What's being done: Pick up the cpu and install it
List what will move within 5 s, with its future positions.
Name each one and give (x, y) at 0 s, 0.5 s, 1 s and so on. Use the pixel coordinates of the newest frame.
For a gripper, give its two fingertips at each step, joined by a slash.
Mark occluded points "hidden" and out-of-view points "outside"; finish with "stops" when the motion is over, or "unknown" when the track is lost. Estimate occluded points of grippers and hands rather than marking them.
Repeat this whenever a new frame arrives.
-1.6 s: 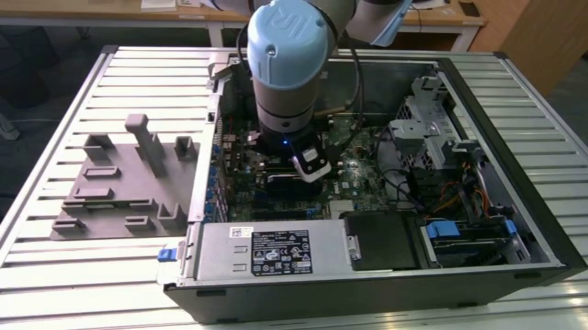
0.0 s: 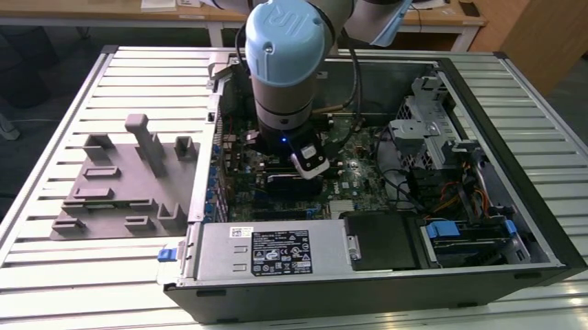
gripper: (284, 157)/(283, 157) (284, 157)/(283, 157) (284, 157)/(283, 157) (284, 157)/(283, 157) (284, 156)/(283, 156) (284, 155)/(283, 155) (283, 156)/(283, 156) (283, 156)/(283, 156) (283, 152)/(283, 152) (283, 145)/(283, 145) (284, 144)/(284, 144)

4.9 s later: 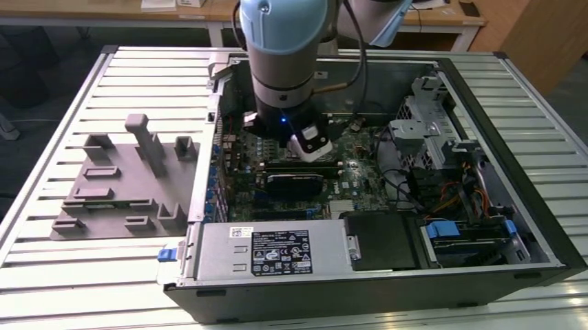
gripper: (284, 143)/(284, 143) (287, 147)/(287, 147) (292, 146)/(292, 146) (295, 144)/(295, 144) (299, 144)/(298, 144) (302, 146)/(301, 146) (304, 143)/(304, 143) (307, 141)/(306, 141) stops

